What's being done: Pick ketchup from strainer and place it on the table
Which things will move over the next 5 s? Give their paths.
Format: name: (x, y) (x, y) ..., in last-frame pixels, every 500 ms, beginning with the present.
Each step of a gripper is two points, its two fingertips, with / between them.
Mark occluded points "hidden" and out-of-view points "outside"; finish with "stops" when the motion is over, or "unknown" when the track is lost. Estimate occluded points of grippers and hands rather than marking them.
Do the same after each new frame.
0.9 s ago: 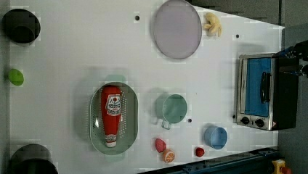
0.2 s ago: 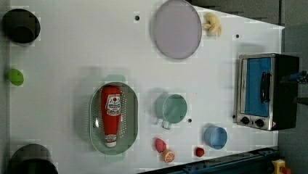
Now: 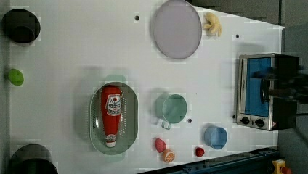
red ketchup bottle: (111, 113) (111, 113) (111, 113) (112, 114) (112, 115) (113, 116) (121, 121) (141, 115) (178, 93) (210, 86) (237, 81)
black robot gripper: (252, 75)/(266, 93) (158, 108)/(161, 115) (124, 112)/(127, 118) (111, 110)/(113, 113) (104, 106)/(106, 108) (103, 105)/(107, 107) (111, 108)/(115, 110) (129, 99)/(134, 102) (167, 78)/(171, 80) (203, 72)/(209, 76) (235, 68)/(241, 73)

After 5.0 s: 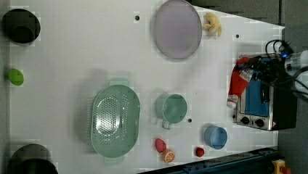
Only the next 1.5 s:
red ketchup bottle: (240, 80) (211, 93) (205, 92) (198, 90)
black robot gripper: (237, 66)/(244, 72) (208, 82)/(213, 88) (225, 72)/(235, 83) (243, 63)/(257, 78)

